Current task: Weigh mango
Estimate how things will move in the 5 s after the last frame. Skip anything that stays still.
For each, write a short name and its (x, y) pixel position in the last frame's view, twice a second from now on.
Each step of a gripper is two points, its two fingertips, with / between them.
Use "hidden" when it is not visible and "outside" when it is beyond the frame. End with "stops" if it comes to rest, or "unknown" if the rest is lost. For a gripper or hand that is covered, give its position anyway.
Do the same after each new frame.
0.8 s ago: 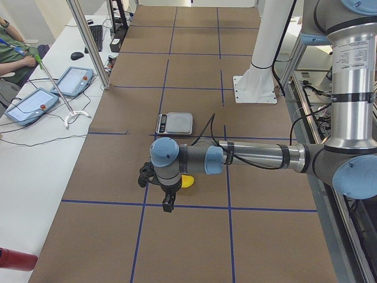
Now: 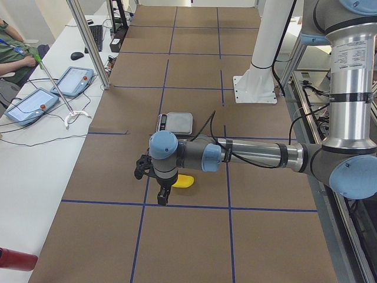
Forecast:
yellow mango: (181, 181) (181, 181) (181, 181) (181, 181) (178, 169) (173, 150) (169, 132) (173, 119) (175, 113) (175, 117) (176, 118)
black robot gripper: (161, 205)/(166, 197) (174, 191)/(177, 182) (178, 191)/(180, 181) (180, 191)/(181, 181) (178, 179)/(179, 169) (174, 159)/(174, 150) (170, 140)/(171, 131) (174, 126)/(174, 118) (176, 119)/(176, 112) (176, 122)/(176, 115) (172, 121)/(172, 114)

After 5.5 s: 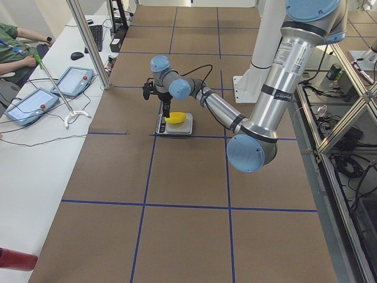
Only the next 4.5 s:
black robot gripper: (166, 117)/(167, 110) (161, 125)/(163, 118) (159, 157)/(161, 149) (156, 192)/(160, 184) (154, 216)/(158, 207) stops

